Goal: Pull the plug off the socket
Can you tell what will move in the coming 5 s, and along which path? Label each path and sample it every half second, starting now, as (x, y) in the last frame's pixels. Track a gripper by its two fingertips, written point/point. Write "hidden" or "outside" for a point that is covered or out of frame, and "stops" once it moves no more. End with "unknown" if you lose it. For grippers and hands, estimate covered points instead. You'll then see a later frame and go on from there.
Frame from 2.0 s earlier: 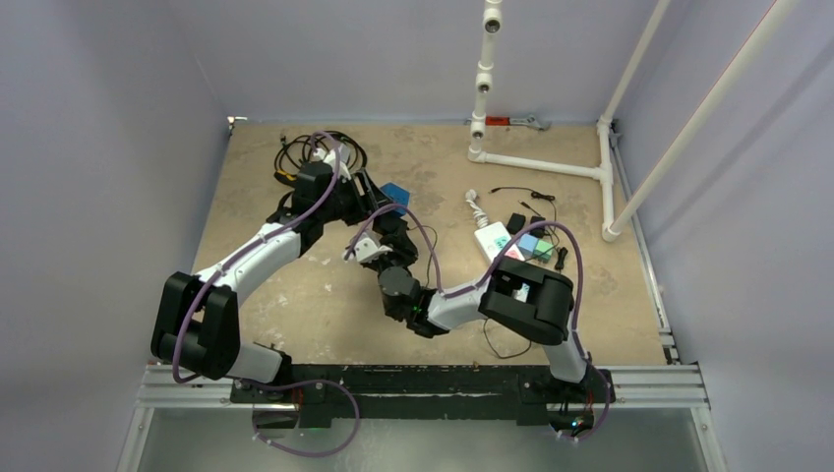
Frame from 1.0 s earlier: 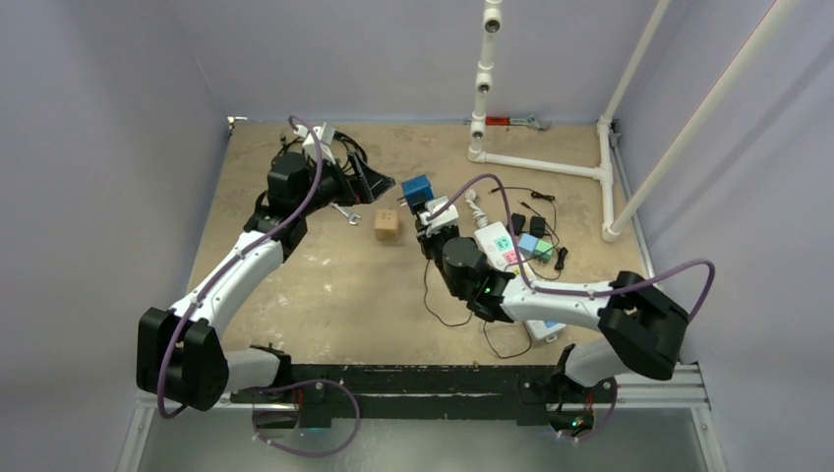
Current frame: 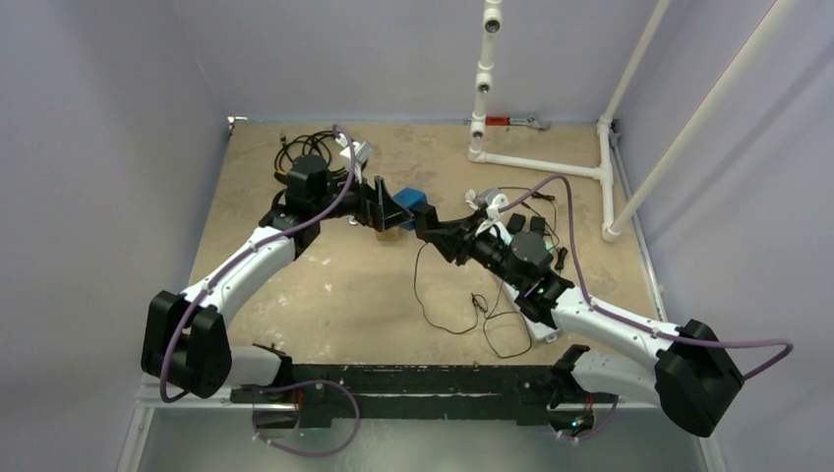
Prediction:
blue cube socket: (409, 206) (411, 209) (412, 211) (413, 211) (413, 220) (413, 228) (414, 228) (417, 227) (418, 226) (434, 207) (421, 215)
black plug adapter with cord: (425, 218) (425, 220) (426, 222) (426, 222) (428, 229) (430, 236) (434, 235) (433, 236) (434, 235) (452, 219) (443, 225)
robot's left gripper: (396, 206)/(414, 217) (397, 206)/(413, 216) (400, 210)/(413, 218) (402, 210)/(412, 216) (404, 221)/(415, 224) (402, 225)/(414, 228) (403, 224)/(416, 227) (405, 223)/(417, 226) (404, 223)/(416, 226) (397, 217)/(418, 227) (395, 217)/(415, 231)
robot's right gripper: (427, 230)/(433, 225) (427, 232)/(433, 226) (429, 235)/(435, 229) (428, 234)/(434, 228) (415, 237)/(427, 226) (418, 234)/(426, 228) (423, 232)/(429, 226) (422, 232)/(430, 227) (422, 232)/(431, 227) (442, 212)/(451, 208) (433, 221)/(440, 216)

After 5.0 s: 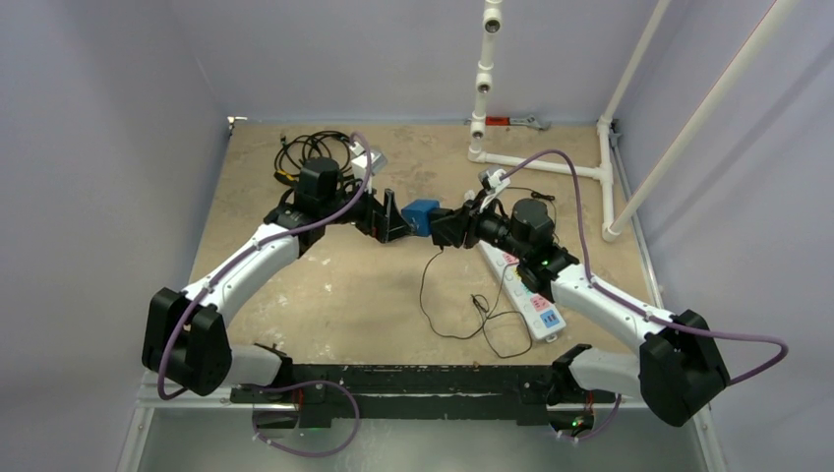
blue cube socket: (420, 216) (412, 209) (409, 220) (413, 241) hidden hidden hidden hidden hidden hidden hidden
black plug adapter with cord: (442, 226) (437, 217) (435, 224) (436, 241) (438, 247) (439, 253) (438, 254) (435, 252) (437, 253) stops
robot's left gripper: (395, 217)/(415, 231) (401, 222)/(420, 243) (389, 219)/(411, 254) (399, 232)/(418, 269) (408, 240)/(423, 271) (412, 248)/(423, 272) (410, 248)/(421, 272) (414, 244)/(424, 267) stops
robot's right gripper: (433, 221)/(440, 216) (427, 212)/(433, 207) (425, 217)/(431, 214) (425, 237)/(430, 233) (423, 248)/(428, 244) (422, 253)/(427, 249) (420, 253)/(424, 249) (421, 246)/(429, 242) (423, 250)/(429, 247) (429, 250)/(435, 247) (429, 249)/(436, 245)

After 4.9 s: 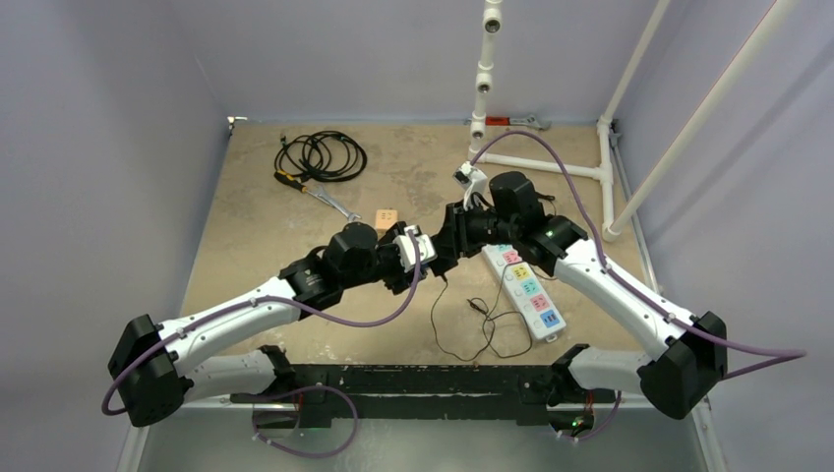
black plug adapter with cord: (442, 256) (442, 255) (444, 254) (443, 254) (442, 252) (443, 249) (441, 249) (446, 242) (479, 217) (509, 212) (518, 223)
robot's left gripper: (418, 249)/(427, 272) (418, 250)/(428, 273) (420, 248)/(429, 271) (419, 247)/(428, 270) (419, 246)/(428, 268) (419, 243)/(429, 266) (415, 243)/(425, 265) (409, 247)/(420, 269) (401, 246)/(414, 264) (378, 247)/(394, 259) (367, 251)/(384, 259)
robot's right gripper: (429, 249)/(436, 246) (428, 249)/(435, 246) (432, 248)/(438, 245) (429, 246)/(437, 243) (429, 244)/(437, 241) (431, 242)/(438, 239) (426, 240)/(435, 237) (435, 233)/(443, 230) (459, 215)/(469, 213) (523, 210)/(534, 211) (527, 219)/(537, 222)

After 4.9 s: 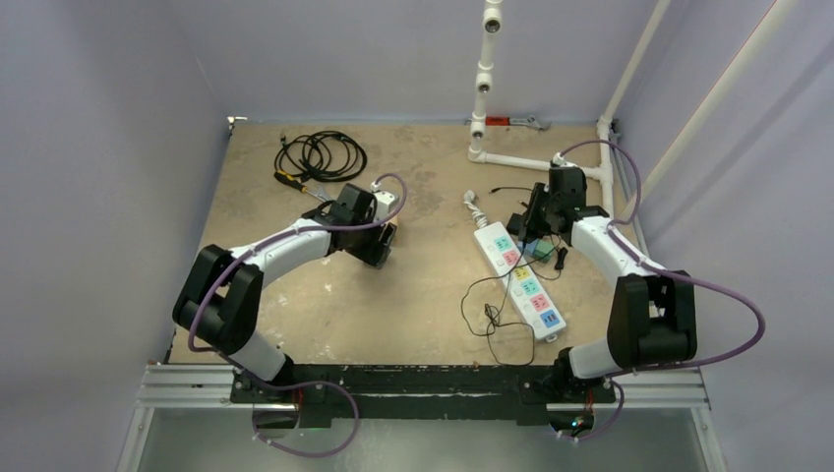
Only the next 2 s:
robot's left gripper: (368, 251)/(385, 260) (361, 247)/(389, 259) (352, 217)/(384, 228) (297, 177)/(338, 177) (284, 181)/(326, 179)
robot's right gripper: (525, 219)/(534, 222) (518, 216)/(546, 226) (525, 201)/(557, 211) (554, 172)/(593, 179) (559, 179)/(600, 183)

